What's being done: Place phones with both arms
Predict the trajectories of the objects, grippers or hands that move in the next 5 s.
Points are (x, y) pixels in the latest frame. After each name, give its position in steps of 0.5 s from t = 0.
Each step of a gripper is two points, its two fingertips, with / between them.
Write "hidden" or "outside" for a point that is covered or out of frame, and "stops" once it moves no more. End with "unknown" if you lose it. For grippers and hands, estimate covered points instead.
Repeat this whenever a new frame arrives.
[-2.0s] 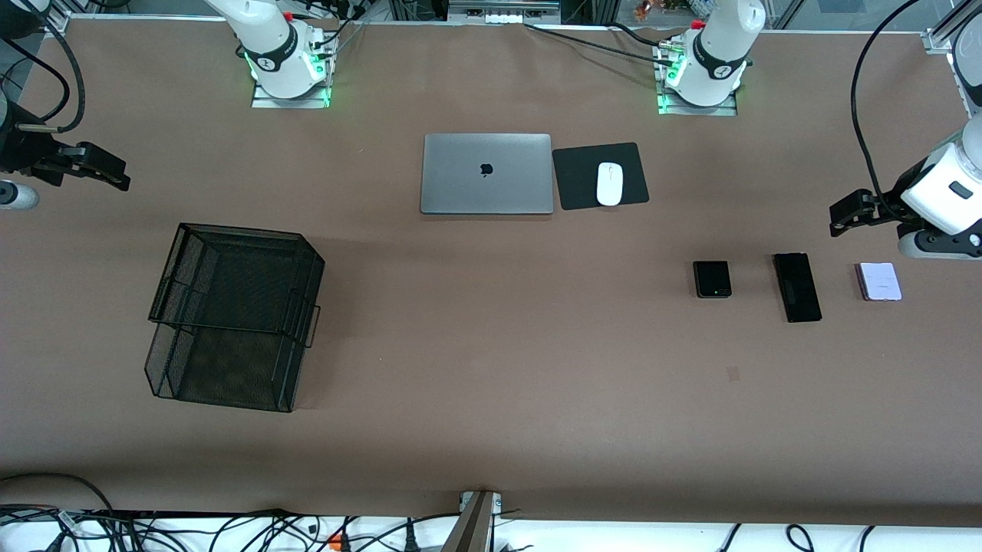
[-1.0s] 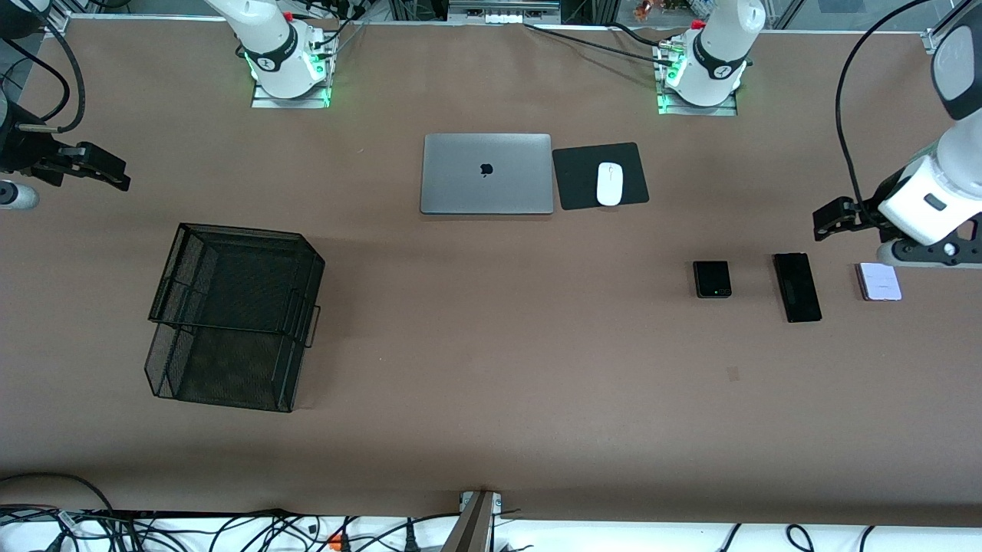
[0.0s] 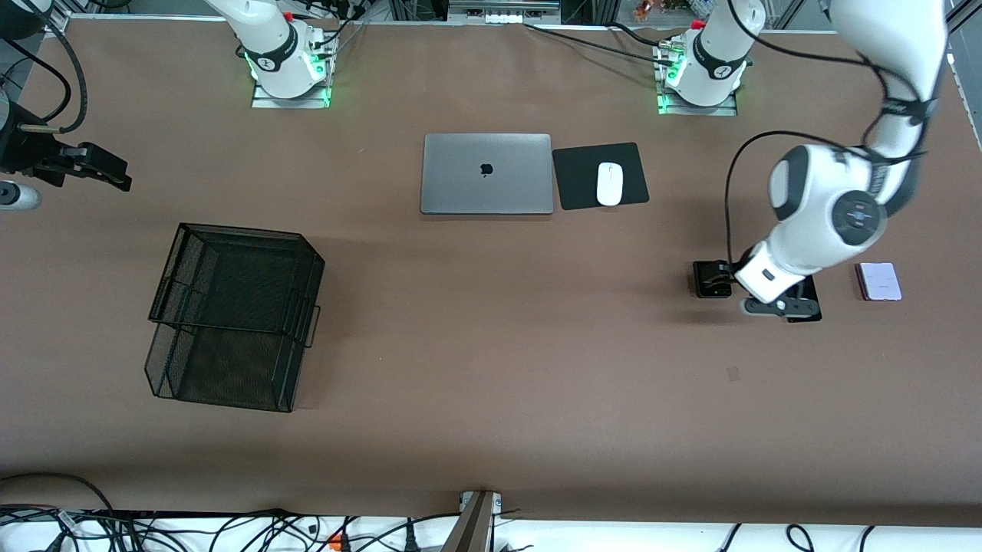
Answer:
small square black phone: (712, 279) (712, 279) (712, 279) (712, 279) (677, 280) (563, 283) (526, 291) stops
robot's left gripper: (706, 282)/(748, 284) (687, 278)/(725, 280) (690, 281)/(728, 283) (692, 282)/(726, 283) (669, 281)/(701, 285) (542, 284)/(576, 283) (551, 289)/(591, 282) (698, 278)/(740, 271) (778, 280)/(821, 277) (779, 284)/(818, 284) (775, 285)/(813, 285)
robot's right gripper: (65, 181)/(126, 186) (65, 181)/(126, 186) (65, 181)/(126, 186) (65, 181)/(126, 186) (65, 181)/(126, 186) (66, 181)/(127, 186) (66, 181)/(127, 186) (141, 209)/(200, 207) (351, 225)/(403, 217) (499, 241)/(544, 231) (506, 284)/(545, 269)

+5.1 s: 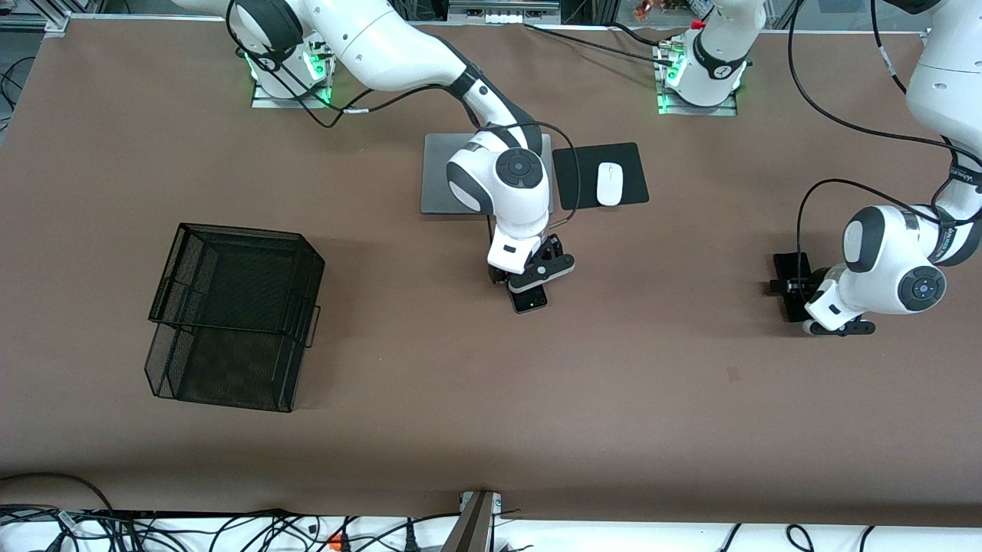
small square black phone: (526, 291) (526, 291) (525, 291) (481, 285) (364, 274) (259, 271) (199, 269) stops
long black phone: (796, 287) (797, 286) (793, 286) (742, 291) (647, 295) (556, 278) (496, 264) stops
robot's left gripper: (773, 286)/(811, 285) (780, 284)/(811, 287) (777, 283)/(809, 287) (731, 286)/(760, 291) (625, 292)/(656, 299) (501, 254)/(535, 256) (584, 275)/(625, 273) (765, 283)/(803, 276) (839, 279)/(884, 277) (869, 281)/(913, 284) (858, 282)/(898, 285)
robot's right gripper: (507, 286)/(545, 271) (506, 295)/(542, 280) (509, 297)/(539, 284) (482, 290)/(516, 281) (333, 275)/(376, 272) (188, 253)/(230, 254) (183, 257)/(220, 260) (164, 266)/(211, 269) (211, 256)/(264, 257) (389, 239)/(436, 249) (472, 247)/(514, 254)

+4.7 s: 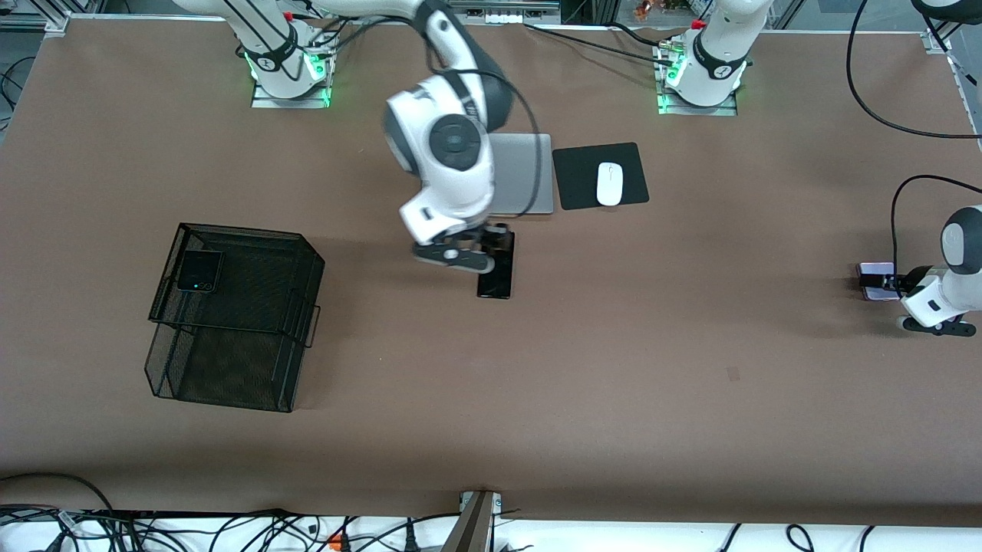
long black phone: (496, 264) (495, 264) (494, 263) (492, 263) (462, 259) (335, 252) (259, 266) (250, 276) stops
square lavender phone: (879, 281) (878, 280) (865, 279) (853, 277) (821, 278) (693, 291) (538, 285) (475, 278) (453, 274) stops
robot's left gripper: (865, 282)/(907, 286) (854, 282)/(893, 285) (855, 281)/(888, 285) (843, 267)/(876, 277) (802, 275)/(830, 291) (677, 286)/(704, 302) (524, 291)/(554, 305) (455, 266)/(493, 281) (588, 276)/(631, 287) (751, 277)/(803, 288) (812, 254)/(878, 254)
robot's right gripper: (441, 241)/(486, 251) (478, 254)/(518, 260) (478, 265)/(517, 267) (482, 265)/(513, 267) (448, 251)/(483, 255) (307, 253)/(348, 257) (223, 270)/(263, 272) (236, 278)/(272, 280) (231, 280)/(278, 282) (237, 267)/(289, 266) (378, 243)/(428, 248)

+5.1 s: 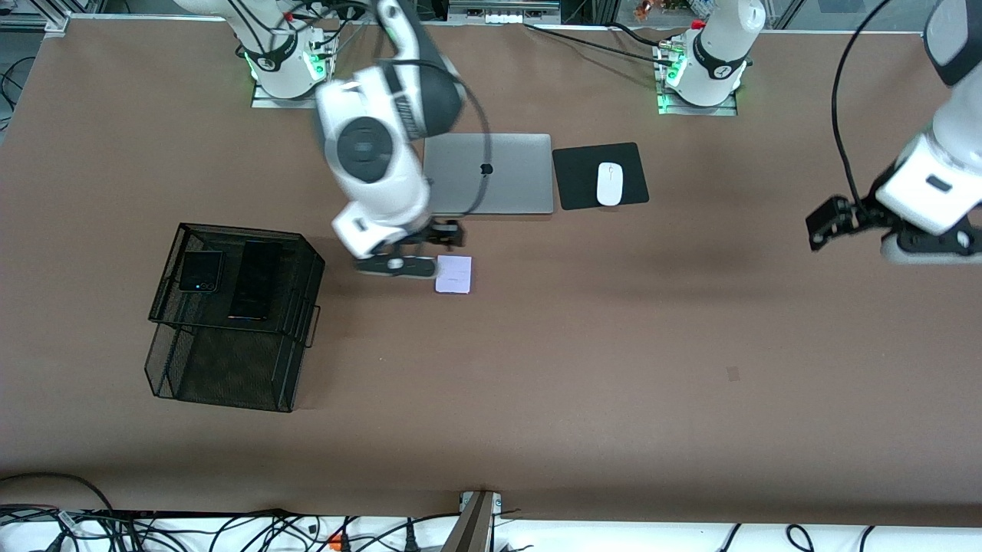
square lavender phone: (453, 274) (453, 274) (453, 274) (453, 274) (452, 274) (443, 271) (340, 272) (201, 311) (191, 356) (223, 368) (224, 368)
robot's left gripper: (814, 244)/(880, 243) (804, 219)/(867, 218) stops
robot's right gripper: (398, 243)/(446, 248) (440, 259)/(482, 264) (429, 270)/(469, 275) (435, 269)/(474, 273) (435, 272)/(468, 275) (426, 265)/(461, 269) (322, 250)/(366, 253) (177, 297)/(224, 298) (167, 350)/(210, 350) (203, 363)/(242, 362) (194, 360)/(239, 359)

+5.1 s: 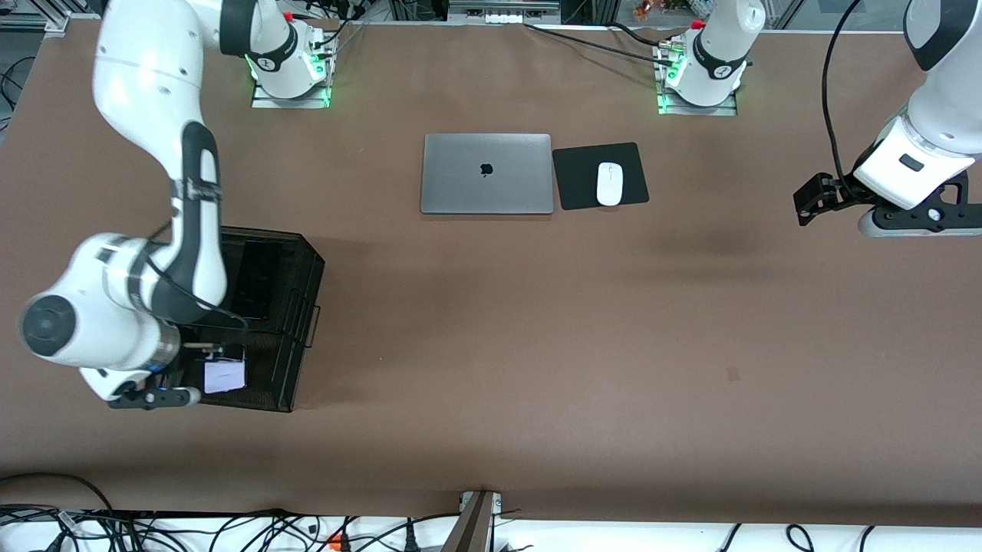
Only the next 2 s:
robot's right gripper: (190, 356)/(235, 355) (146, 313)/(199, 309) (126, 274)/(182, 270) (89, 229)/(150, 227) (60, 196)/(122, 196)

